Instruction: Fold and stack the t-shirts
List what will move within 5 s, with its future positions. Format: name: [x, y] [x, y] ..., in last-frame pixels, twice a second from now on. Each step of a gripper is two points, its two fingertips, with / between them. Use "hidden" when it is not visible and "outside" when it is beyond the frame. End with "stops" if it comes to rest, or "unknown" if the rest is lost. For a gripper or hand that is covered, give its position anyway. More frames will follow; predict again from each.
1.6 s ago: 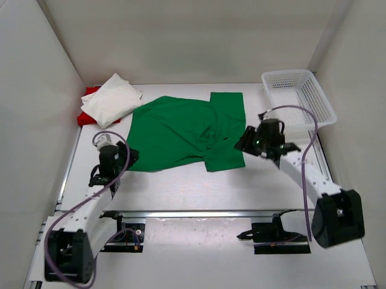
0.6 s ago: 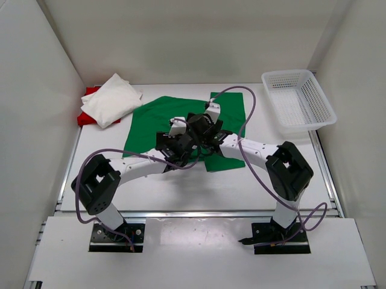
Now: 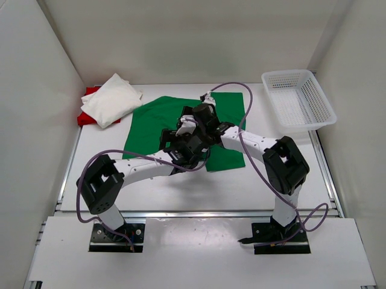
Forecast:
green t-shirt: [188, 132] [188, 132] [188, 132] [188, 132] [188, 132] [188, 132] [188, 132] [188, 132] [187, 121] [195, 111] [208, 113]
robot's left gripper: [163, 137]/[181, 137] [160, 142]/[179, 142] [146, 136]/[163, 133] [139, 151]/[142, 150] [114, 174]/[120, 168] [120, 170]/[124, 165] [126, 165]/[126, 165] [131, 160]/[131, 160] [133, 116]/[133, 116] [80, 42]/[80, 42] [130, 79]/[130, 79]
robot's right gripper: [176, 125]/[196, 130] [189, 132]/[207, 137] [196, 125]/[217, 116] [209, 144]/[213, 143] [229, 160]/[232, 160] [235, 165]/[240, 166] [245, 171]/[254, 175] [242, 163]/[245, 164] [245, 125]/[247, 125] [286, 15]/[289, 15] [267, 38]/[269, 39]

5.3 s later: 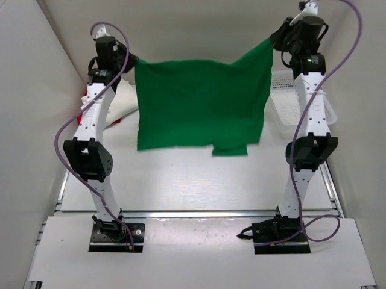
green t-shirt: [204, 102] [210, 53] [195, 115] [195, 133] [195, 130] [195, 125] stops
robot's left gripper: [136, 57]/[136, 57] [109, 48]/[109, 48] [123, 137]/[123, 137] [124, 158]/[124, 158] [126, 145]/[126, 145] [128, 137]/[128, 137] [130, 135]/[130, 135] [123, 132]/[126, 128] [129, 154]/[131, 151] [134, 151]/[134, 151] [134, 150]/[134, 150]
robot's right gripper: [272, 35]/[274, 35] [291, 16]/[294, 16] [260, 143]/[262, 143] [249, 175]/[251, 176] [256, 153]/[258, 153] [250, 123]/[251, 124] [250, 119]/[251, 119] [251, 117]/[256, 120] [255, 149]/[259, 151] [254, 149]/[260, 152] [256, 146]/[257, 147]

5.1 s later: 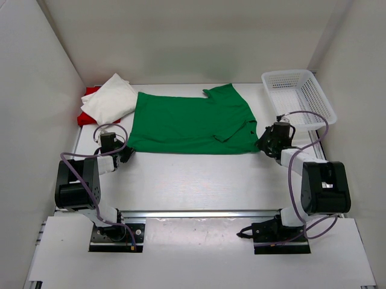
green t-shirt: [195, 123] [195, 123] [195, 123] [195, 130] [195, 145] stops
robot's left gripper: [134, 150]/[134, 150] [132, 150]/[132, 150] [156, 135]/[156, 135] [149, 153]/[149, 153] [145, 168]/[145, 168] [165, 158]/[165, 158] [165, 162]/[166, 162] [166, 162]/[166, 162] [167, 161]/[167, 161] [168, 164]/[169, 163] [165, 166]/[165, 166]
robot's right gripper: [257, 142]/[259, 143] [259, 141]/[264, 144] [246, 141]/[248, 142] [246, 157]/[247, 158] [251, 174]/[252, 175] [227, 167]/[231, 168] [225, 164]/[231, 166] [219, 148]/[223, 150] [218, 143]/[219, 143] [230, 161]/[231, 161] [222, 147]/[223, 148]

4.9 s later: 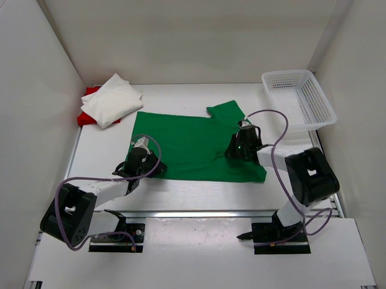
green t-shirt: [197, 146] [197, 146] [197, 146] [196, 146] [195, 147] [193, 155] stops
robot's left gripper: [165, 166]/[166, 166] [165, 165]/[166, 164] [165, 165]/[165, 164] [163, 164]/[164, 164] [170, 167]/[170, 166] [164, 183]/[165, 183] [149, 142]/[160, 135] [131, 122]/[135, 118] [124, 123]/[132, 119] [127, 125]/[132, 123] [134, 125]/[134, 125]
robot's right gripper: [225, 153]/[227, 153] [218, 146]/[219, 146] [216, 152]/[218, 152] [210, 150]/[212, 150] [215, 157]/[216, 157] [221, 182]/[223, 182] [217, 170]/[219, 170] [216, 179]/[218, 179] [215, 178]/[217, 178] [215, 174]/[216, 174] [217, 158]/[218, 158]

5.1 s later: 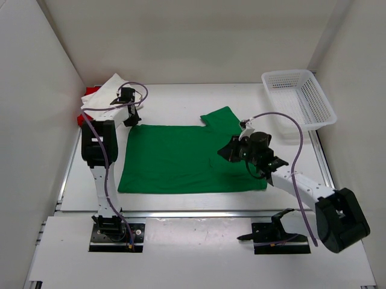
green t-shirt: [192, 157] [192, 157] [192, 157] [192, 157] [192, 157] [192, 160] [192, 165] [192, 168] stops
robot's left gripper: [133, 125]/[133, 125] [132, 126]/[132, 126] [135, 124]/[135, 124] [136, 124]/[136, 124] [135, 122]/[135, 122] [134, 126]/[134, 126] [126, 131]/[126, 131] [124, 144]/[124, 144] [120, 156]/[123, 152] [165, 150]/[167, 149] [169, 159]/[171, 158]
robot's right gripper: [218, 151]/[219, 151] [231, 116]/[236, 118] [228, 111]/[237, 112] [226, 107]/[229, 108] [231, 111]/[233, 111] [240, 130]/[241, 131] [247, 140]/[249, 140] [254, 159]/[256, 160] [251, 173]/[254, 175] [226, 160]/[231, 161] [216, 158]/[223, 158]

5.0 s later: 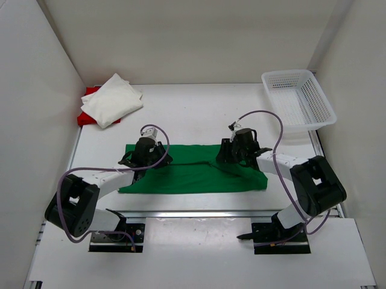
green t-shirt: [192, 169] [192, 169] [192, 169] [192, 168] [187, 165] [178, 157] [173, 153] [172, 152] [171, 147] [171, 142] [171, 142]
robot's left gripper: [169, 159]/[171, 158] [170, 160]/[172, 160] [171, 160]/[173, 159] [167, 156]/[169, 155] [152, 160]/[153, 158] [158, 155]/[162, 152] [164, 168]/[167, 167] [169, 166]/[172, 165] [171, 160]/[174, 160] [163, 154]/[166, 153] [156, 155]/[159, 154]
robot's right gripper: [216, 158]/[223, 158] [217, 163]/[219, 163] [218, 179]/[221, 179] [223, 175]/[225, 175] [234, 161]/[236, 162] [206, 121]/[207, 121] [201, 96]/[203, 96] [229, 148]/[231, 148] [216, 121]/[217, 121] [214, 139]/[217, 139] [177, 169]/[183, 168]

